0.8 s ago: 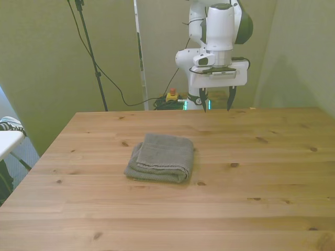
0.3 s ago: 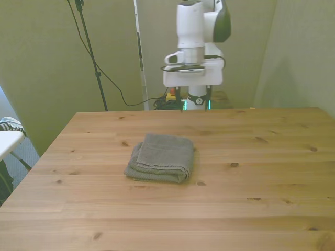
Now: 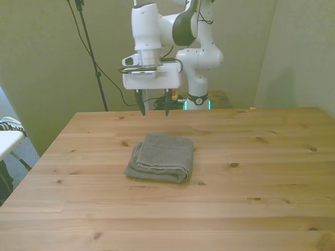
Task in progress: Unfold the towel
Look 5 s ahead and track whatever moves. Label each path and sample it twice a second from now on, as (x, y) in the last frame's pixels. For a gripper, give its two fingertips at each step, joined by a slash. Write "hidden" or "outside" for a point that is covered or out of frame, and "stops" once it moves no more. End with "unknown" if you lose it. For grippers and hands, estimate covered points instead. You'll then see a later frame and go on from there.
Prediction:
gray towel: (161, 158) (161, 158) (161, 158) (161, 158) (161, 158) (162, 158) (162, 158) (164, 156) (178, 158) (190, 159) (196, 161)
gripper: (142, 114)/(163, 115) (129, 131)/(145, 127) (139, 137)/(156, 130) (146, 139)/(163, 130) (148, 141)/(165, 131) (151, 139)/(162, 133) (153, 136)/(156, 134) (167, 129)/(167, 129) (209, 123)/(209, 123) (232, 130)/(232, 130) (231, 133)/(234, 131)

